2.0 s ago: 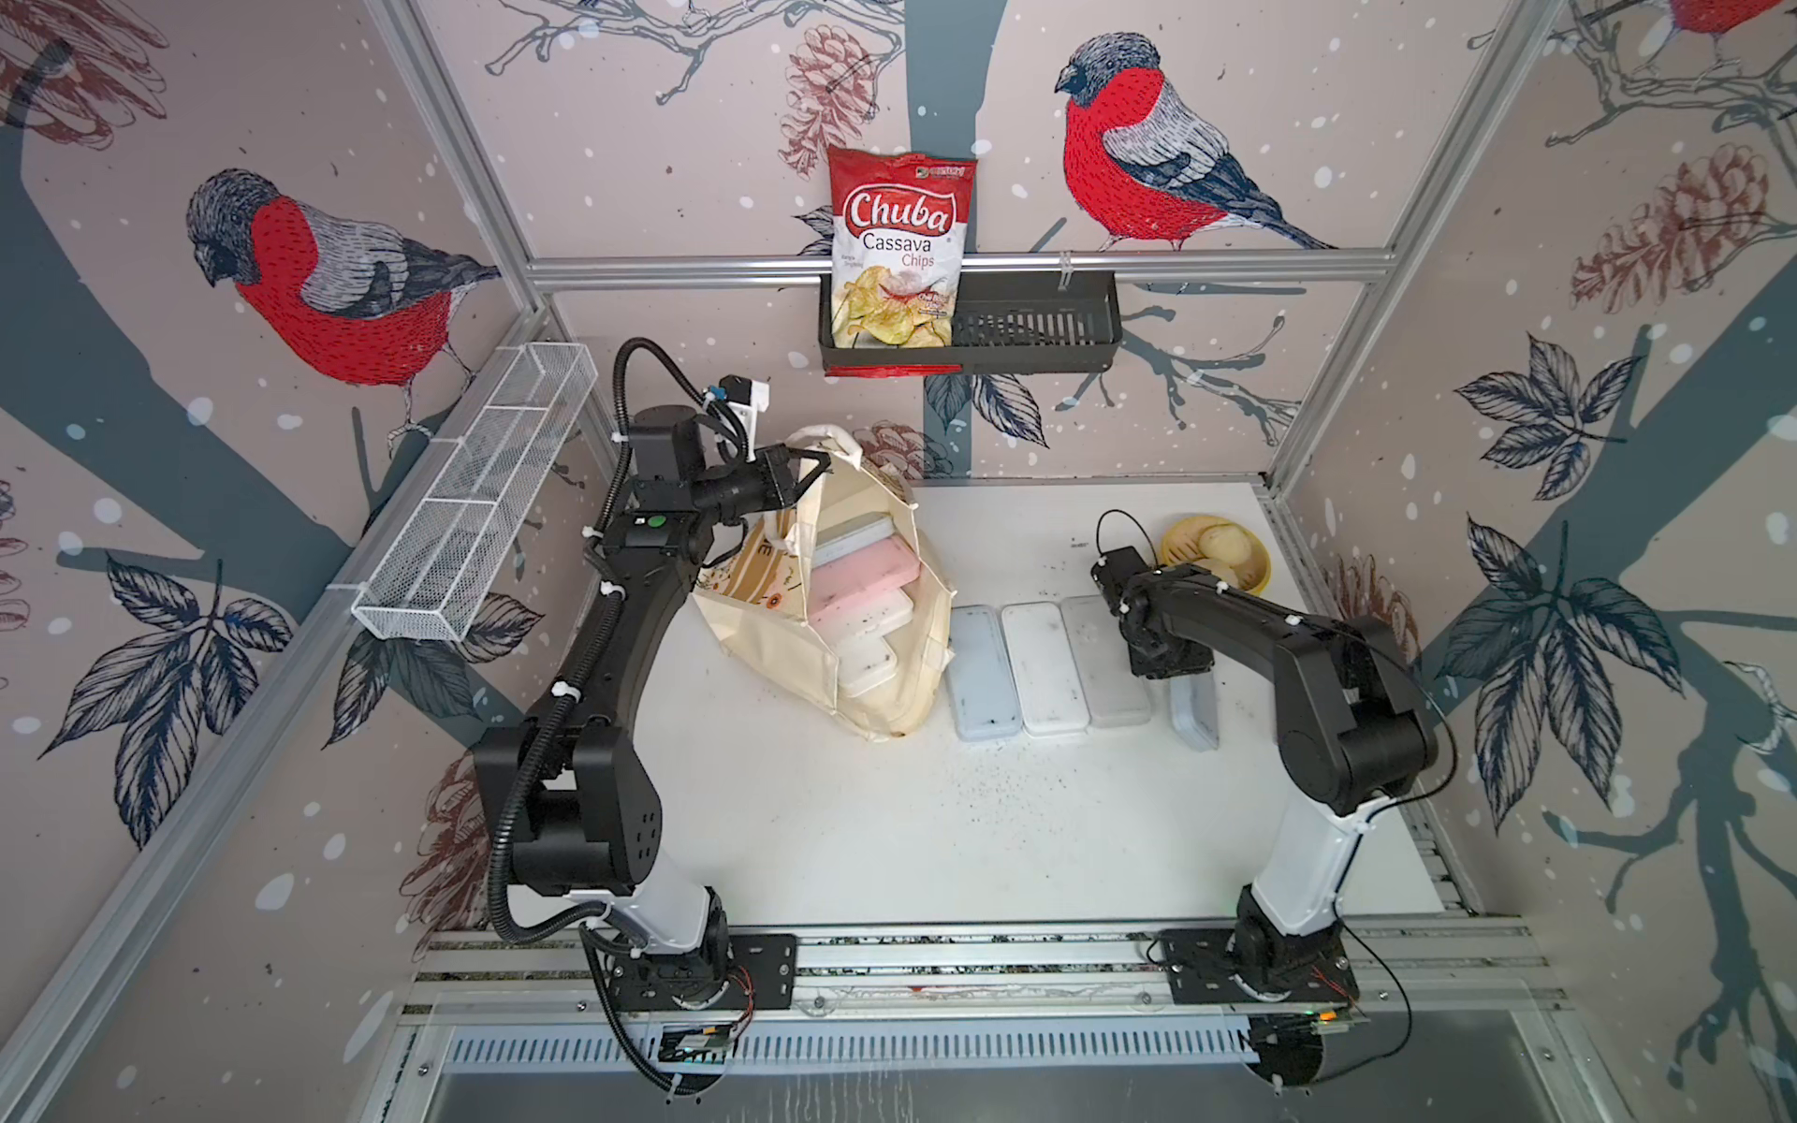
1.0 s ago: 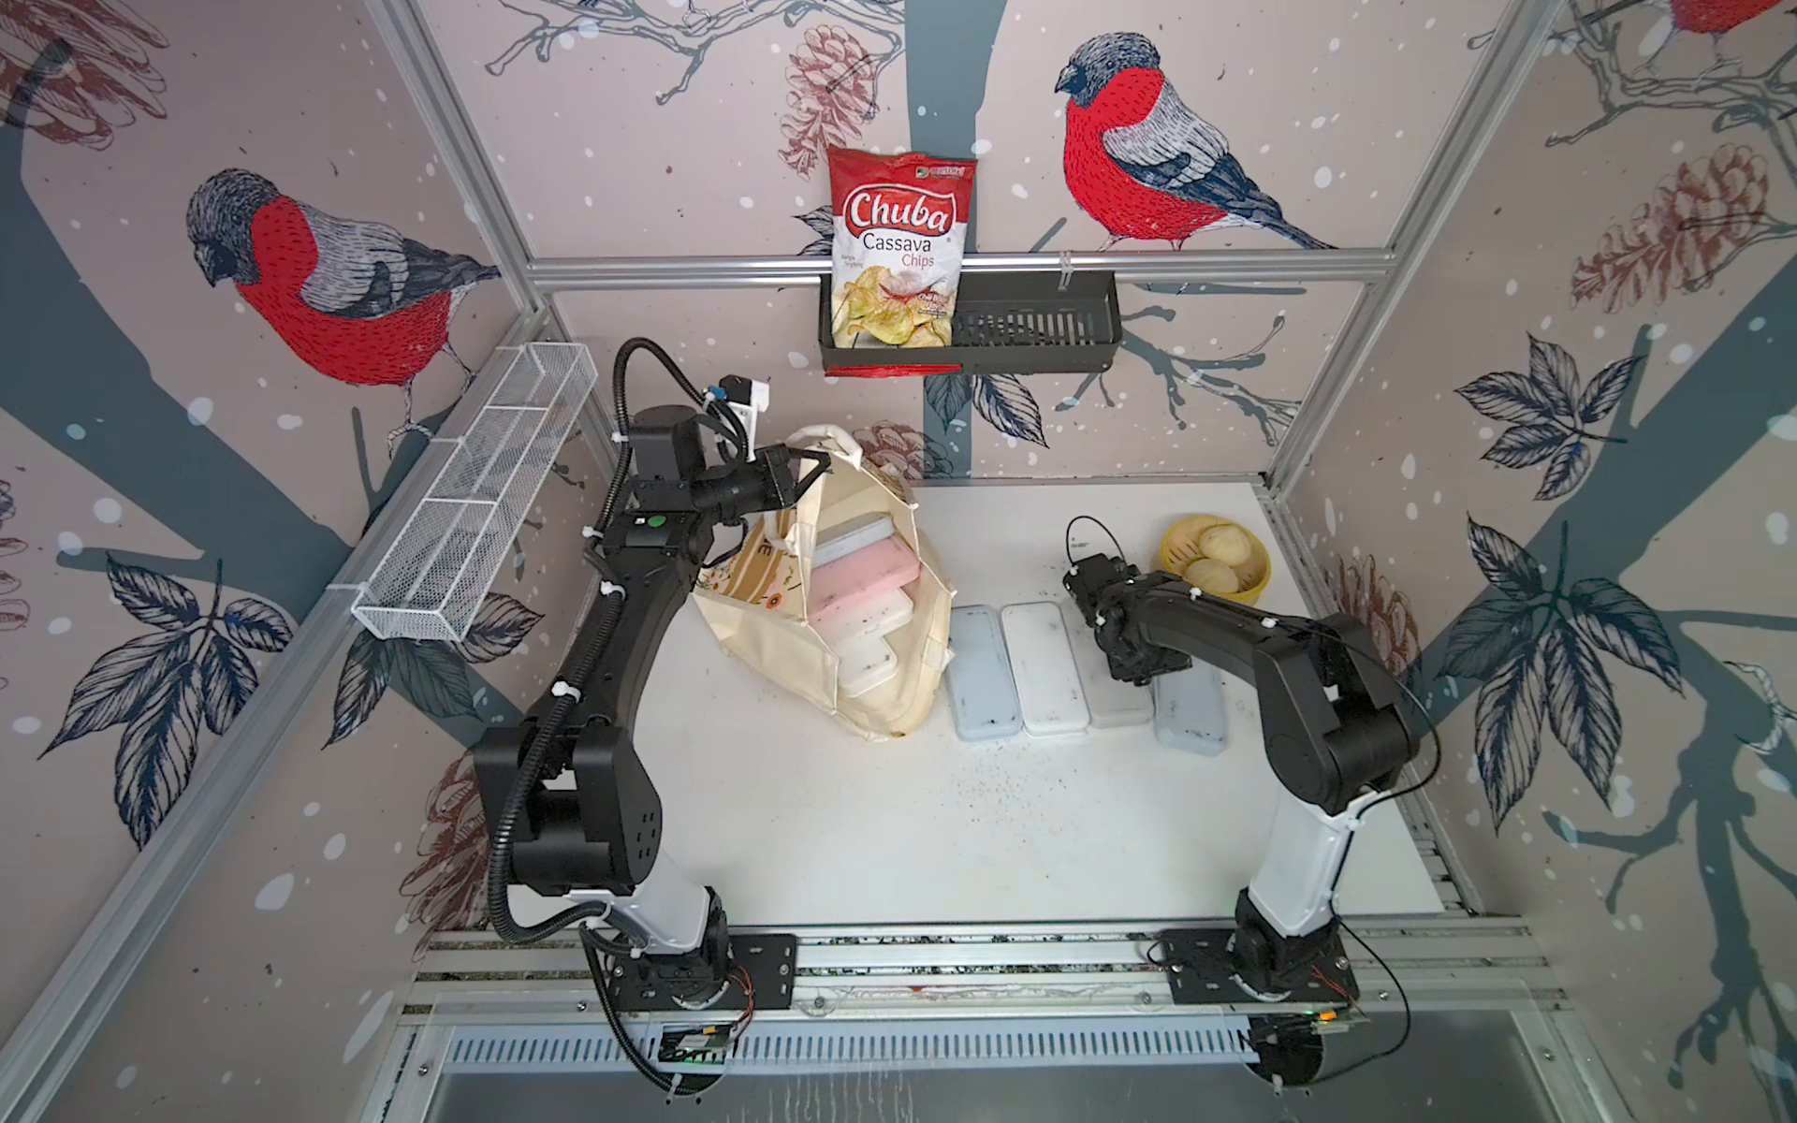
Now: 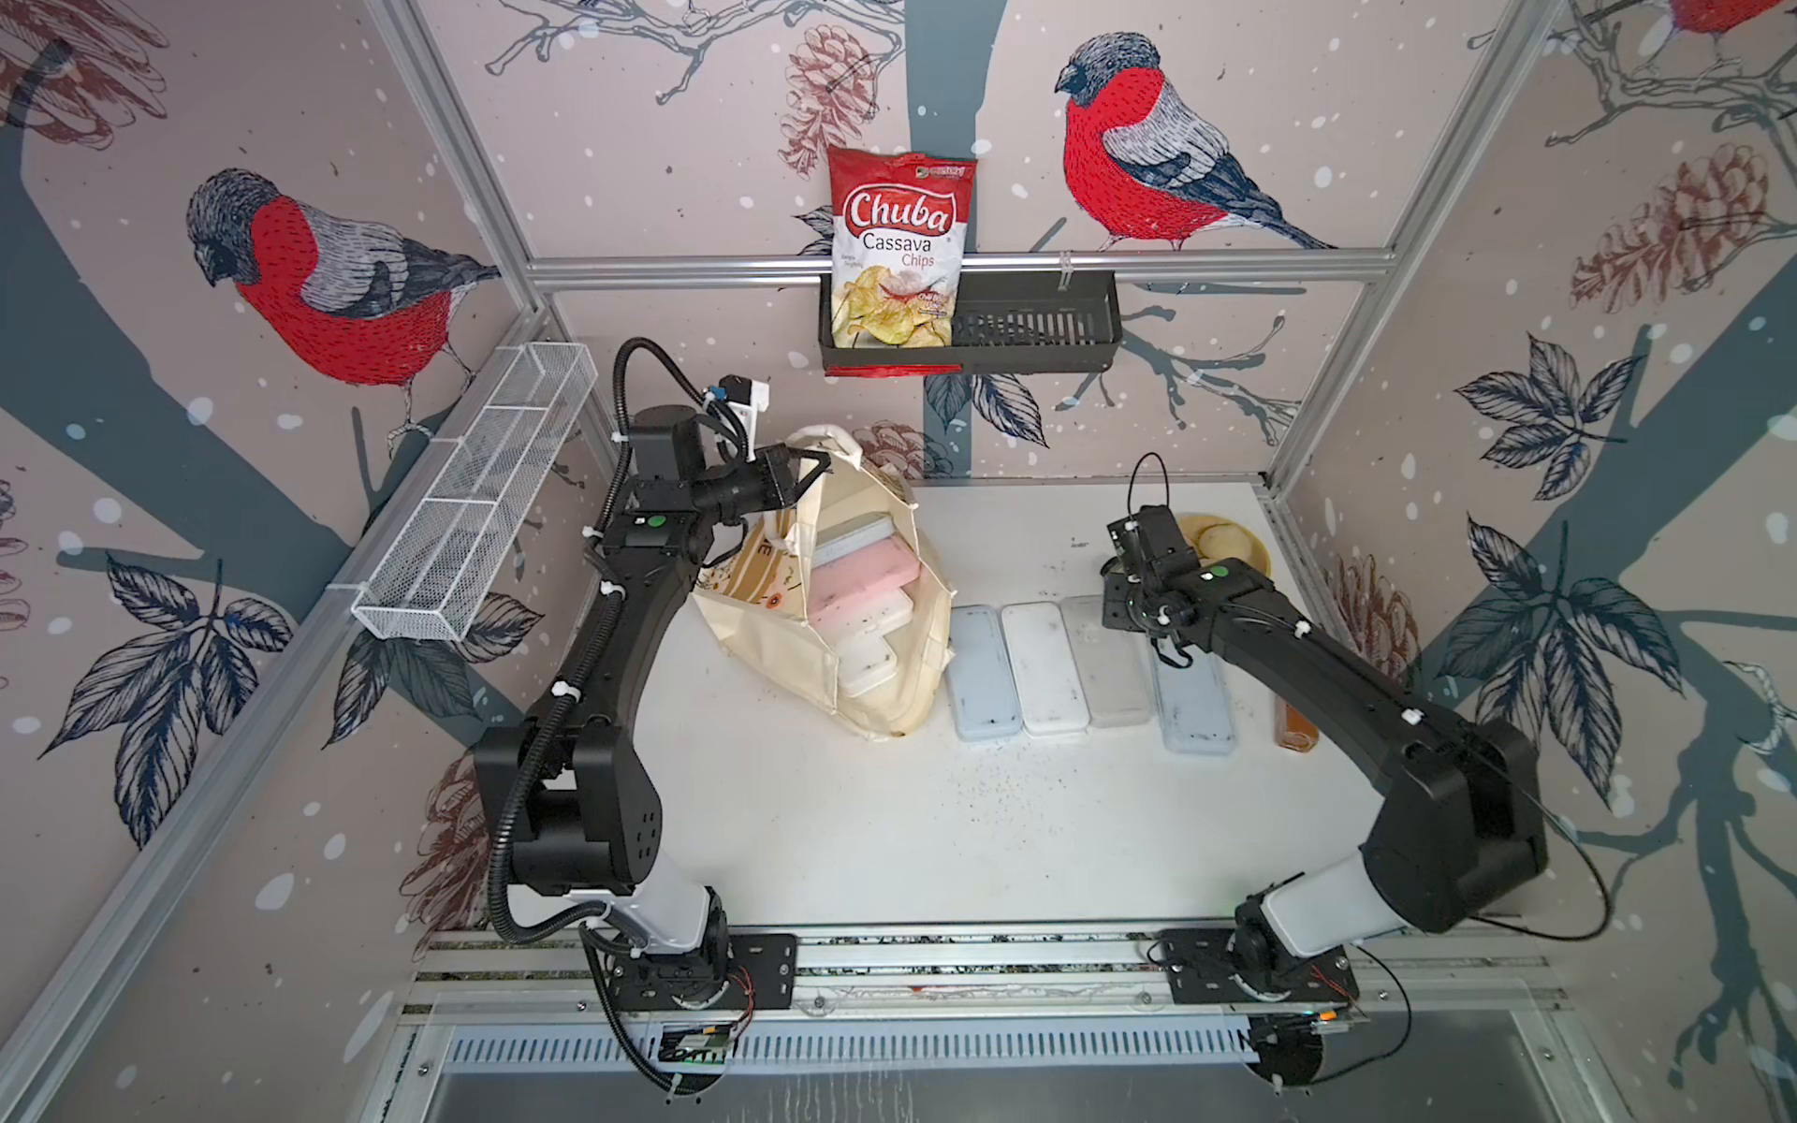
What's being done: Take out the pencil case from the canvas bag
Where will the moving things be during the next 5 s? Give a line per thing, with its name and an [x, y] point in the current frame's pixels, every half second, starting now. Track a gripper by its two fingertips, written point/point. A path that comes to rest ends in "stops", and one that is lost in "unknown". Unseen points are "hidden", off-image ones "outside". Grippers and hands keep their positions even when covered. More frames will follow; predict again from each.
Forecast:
robot's right gripper: [1111, 601]/[1145, 604] [965, 588]/[999, 584] [844, 602]/[878, 608] [823, 625]/[848, 642] [836, 628]/[858, 649] [836, 629]/[857, 652] [835, 626]/[853, 649] [840, 612]/[853, 635] [846, 613]/[859, 641] [848, 596]/[858, 623] [840, 580]/[847, 607]

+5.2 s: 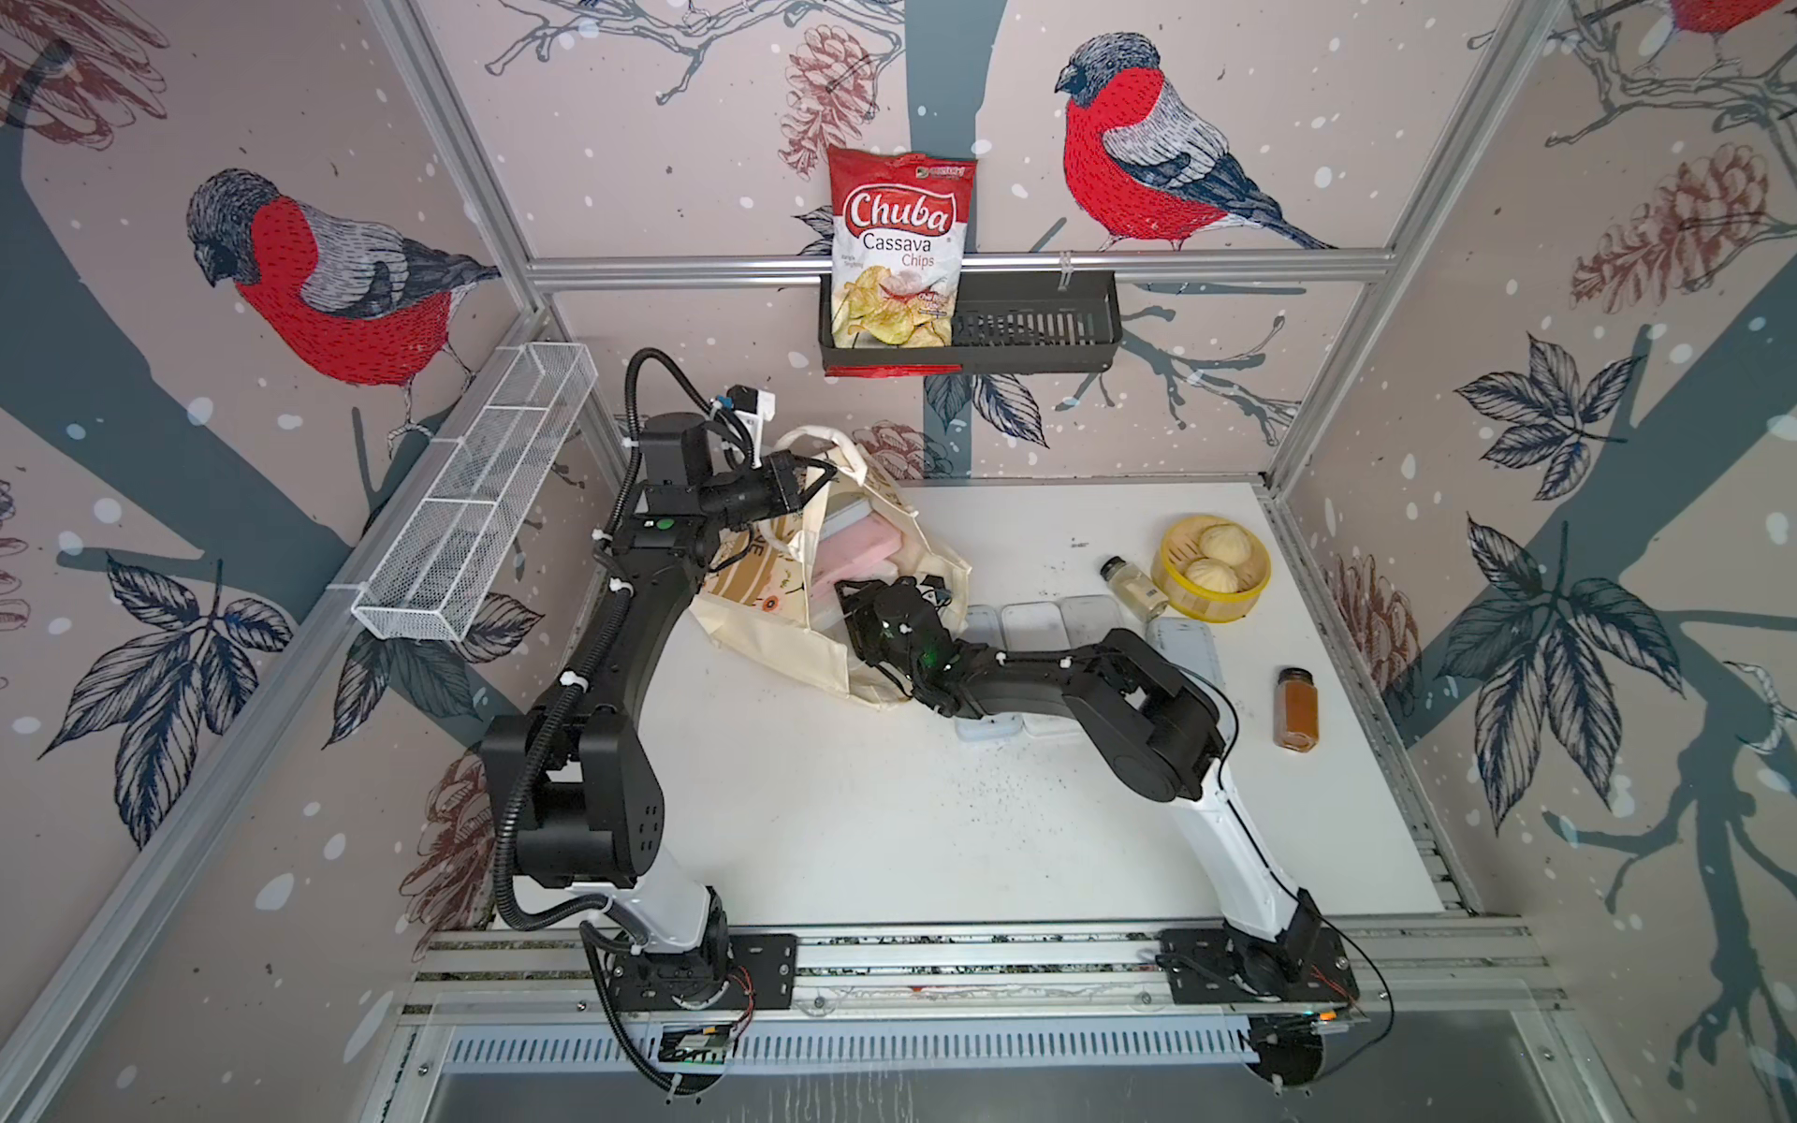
white pencil case: [856, 595] [856, 595] [859, 595] [860, 595] [862, 595] [885, 596] [908, 598] [905, 688] [895, 800] [893, 819] [886, 817]
pink pencil case: [851, 553] [851, 553] [854, 553] [855, 553] [856, 553] [858, 571] [859, 589] stops
robot's left gripper: [834, 467]/[835, 467] [838, 469]/[838, 469] [842, 470]/[842, 470] [846, 471]/[846, 471] [840, 463]/[840, 463] [836, 460]/[836, 460] [834, 450]/[834, 450] [830, 424]/[830, 424] [830, 440]/[830, 440] stops
robot's right gripper: [837, 584]/[845, 610] [840, 589]/[846, 610] [842, 585]/[847, 607] [845, 588]/[849, 603] [859, 593]/[866, 608] [876, 585]/[887, 597] [908, 579]/[922, 587] [911, 712]/[927, 712] [894, 803]/[910, 799] [880, 812]/[896, 812] [879, 800]/[894, 804]

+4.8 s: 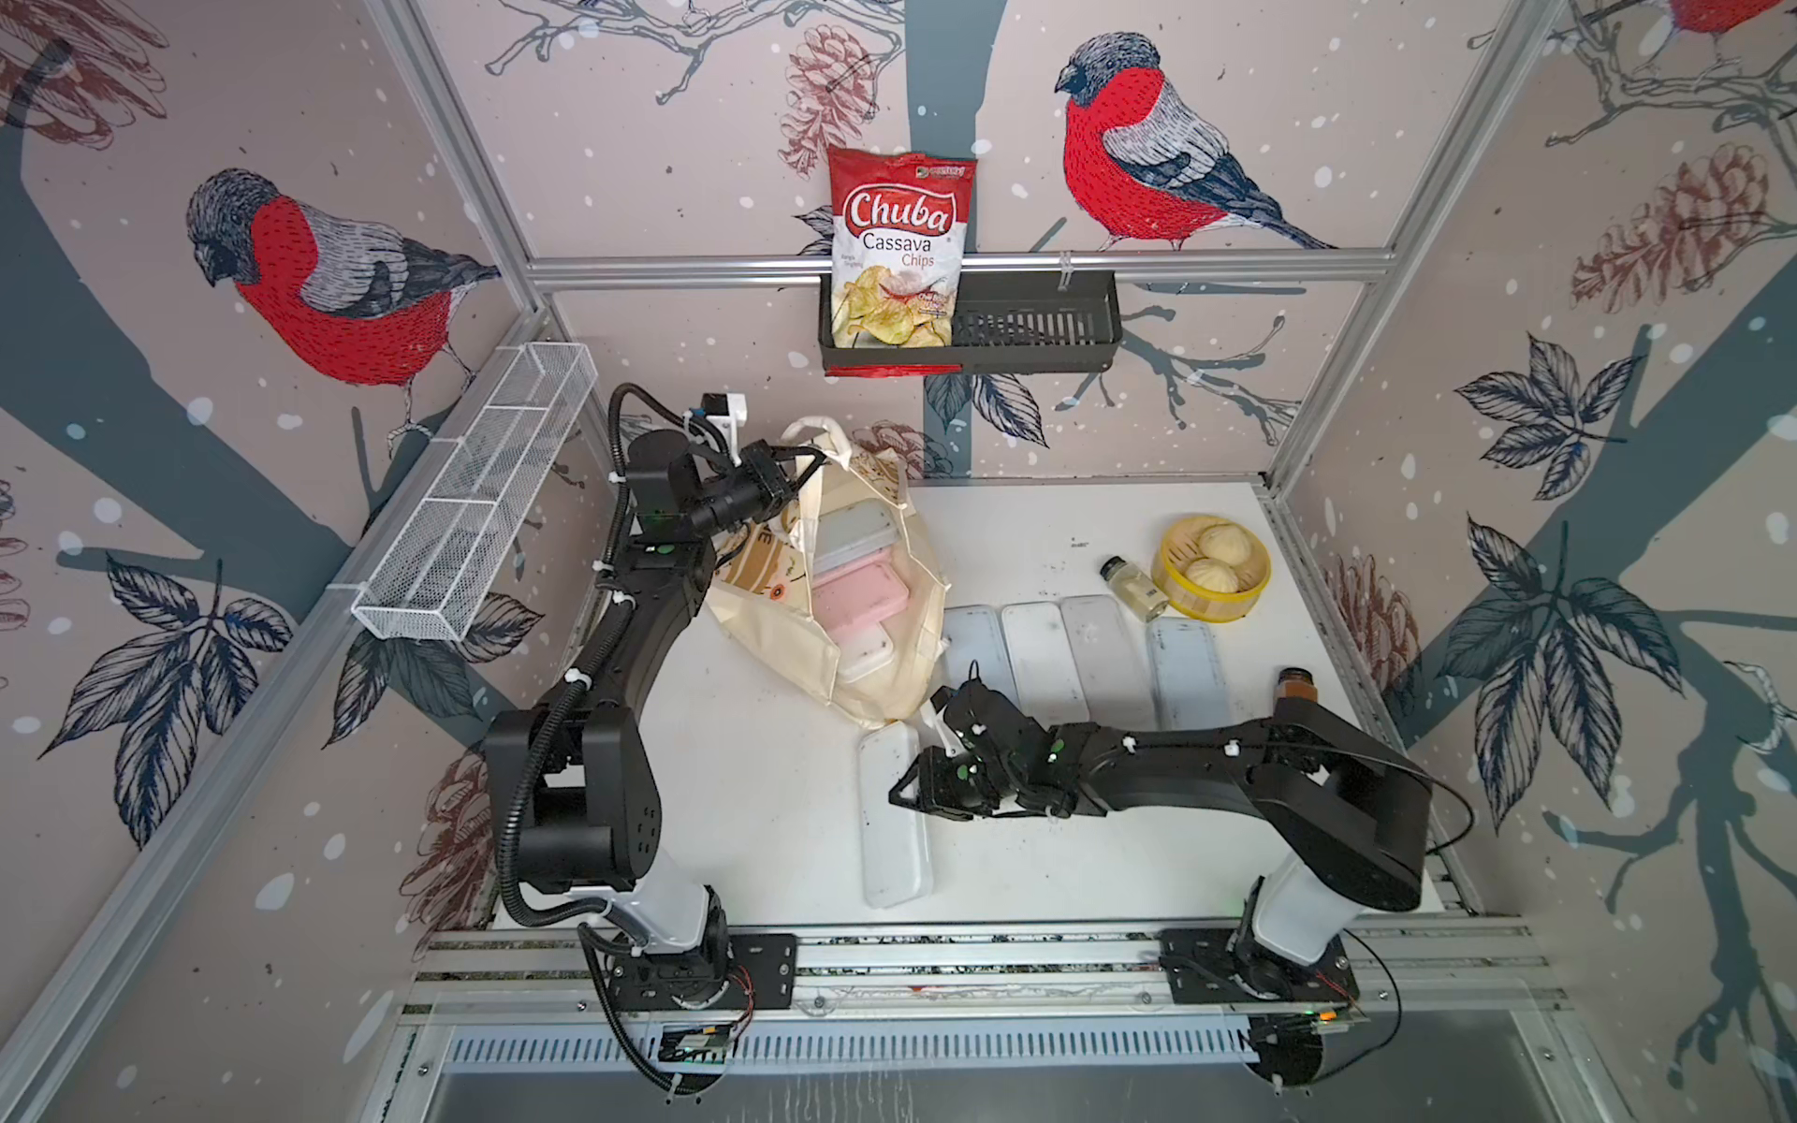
robot's right gripper: [890, 800]/[905, 804] [875, 800]/[890, 805] [874, 808]/[902, 816] [879, 800]/[912, 810] [876, 799]/[909, 809] [863, 746]/[896, 752] [855, 639]/[885, 651] [845, 616]/[873, 637] [839, 610]/[864, 635] stops

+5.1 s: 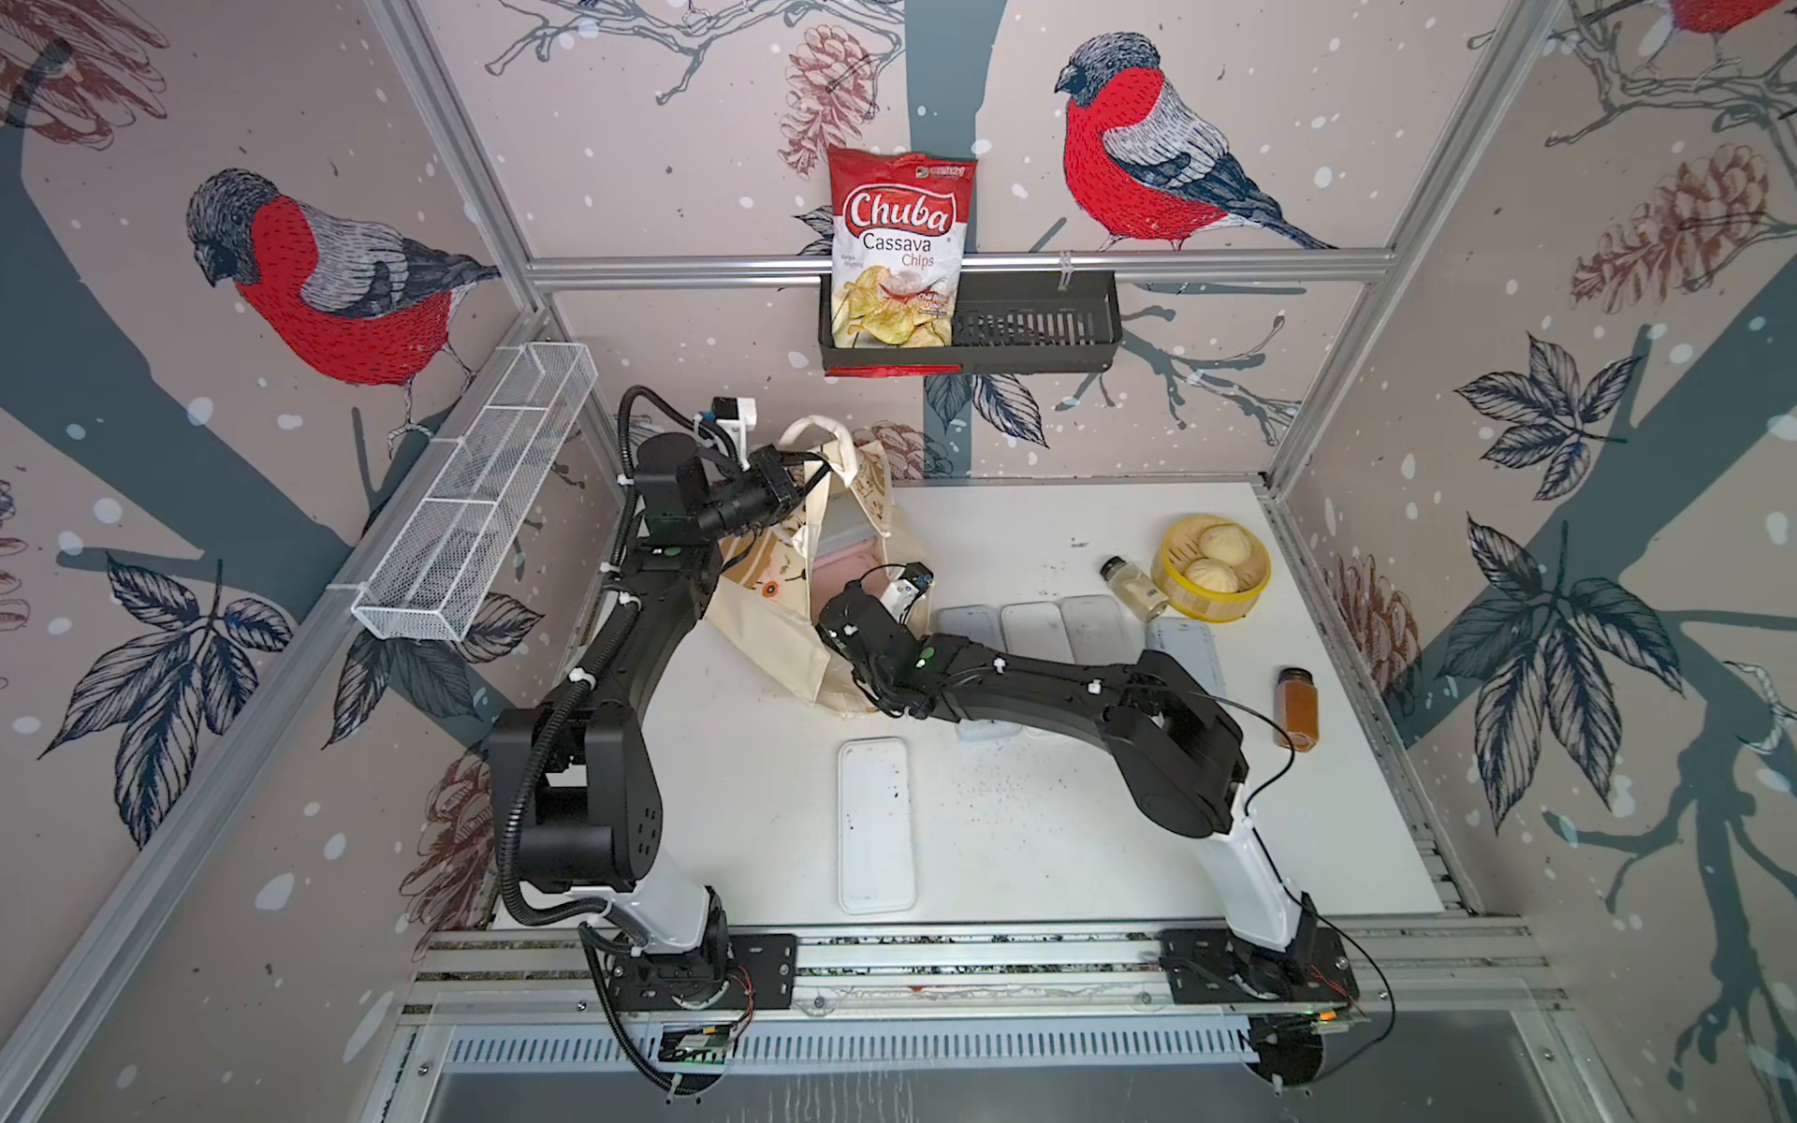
robot's right gripper: [826, 604]/[856, 627] [822, 617]/[862, 630] [822, 616]/[862, 624] [831, 608]/[868, 620] [842, 600]/[877, 618] [843, 598]/[872, 623] [844, 595]/[866, 625] [841, 588]/[858, 619] [842, 573]/[854, 604] stops

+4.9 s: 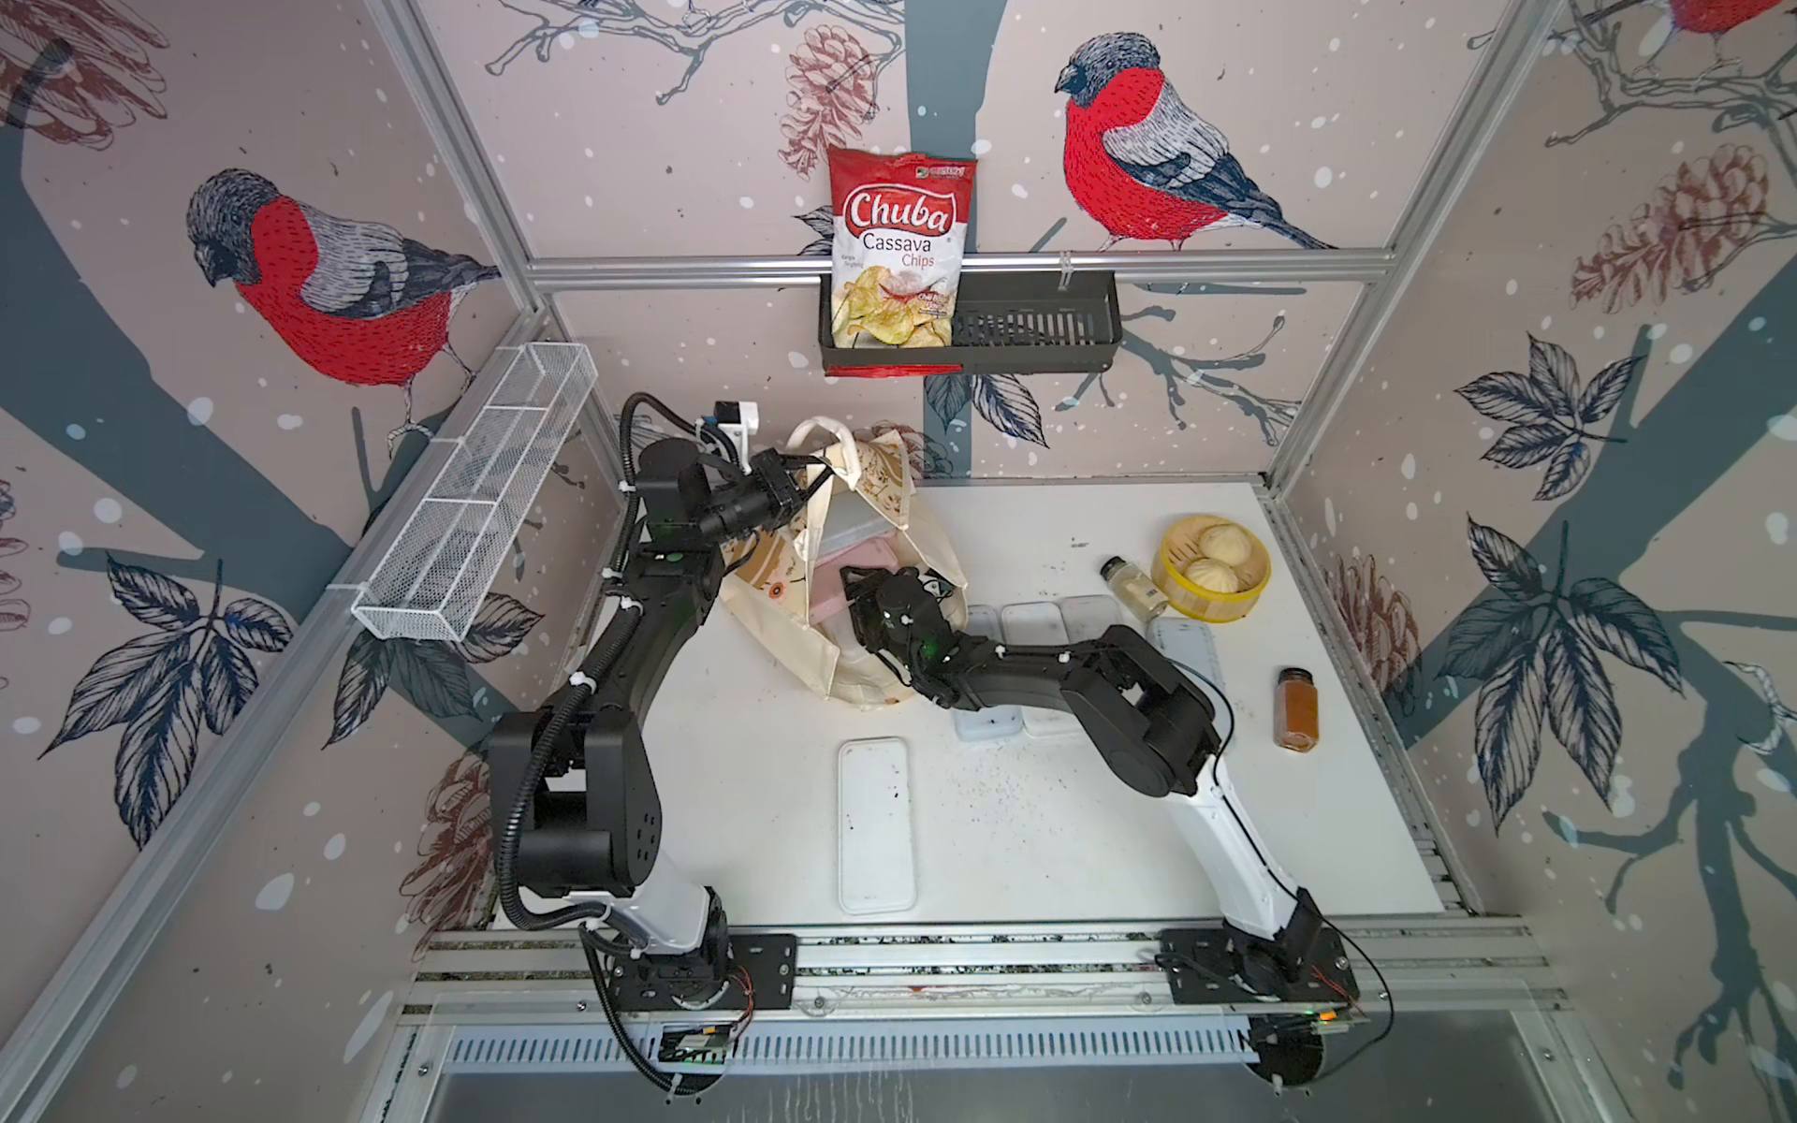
pink pencil case: [856, 578] [856, 578] [856, 584] [856, 577] [856, 570] [865, 553] [865, 547] [884, 567] [924, 609] [963, 716] [974, 775]
robot's right gripper: [843, 569]/[849, 594] [842, 577]/[845, 594] [847, 584]/[852, 599] [851, 582]/[857, 596] [852, 566]/[862, 578] [859, 545]/[872, 554] [860, 538]/[875, 545] [886, 556]/[900, 560] [927, 605]/[941, 603] [961, 704]/[976, 700] [968, 760]/[983, 757]

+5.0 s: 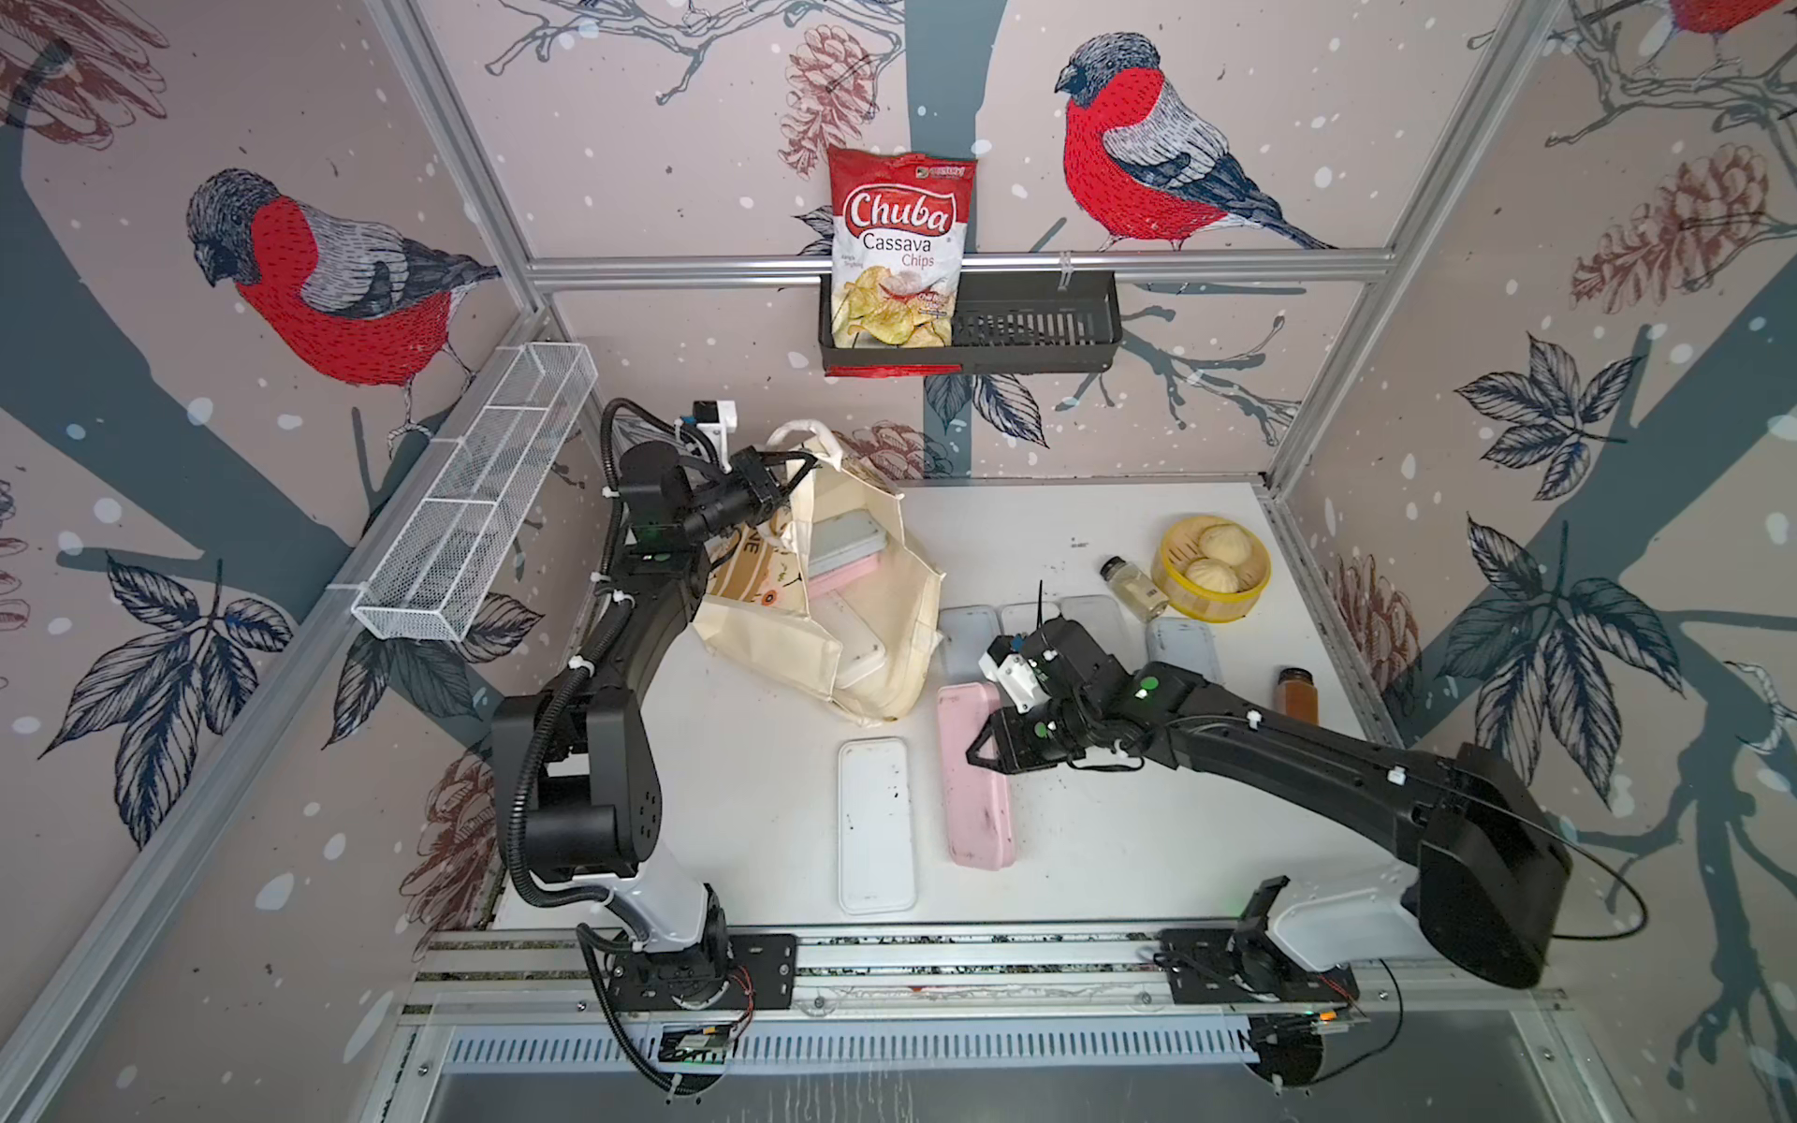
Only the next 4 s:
pink pencil case: [974, 775] [966, 817] [960, 820] stops
robot's right gripper: [968, 760]/[983, 757] [959, 798]/[974, 798] [951, 797]/[966, 799] [951, 794]/[967, 797] [943, 788]/[958, 792] [943, 791]/[961, 796] [946, 791]/[978, 799] stops

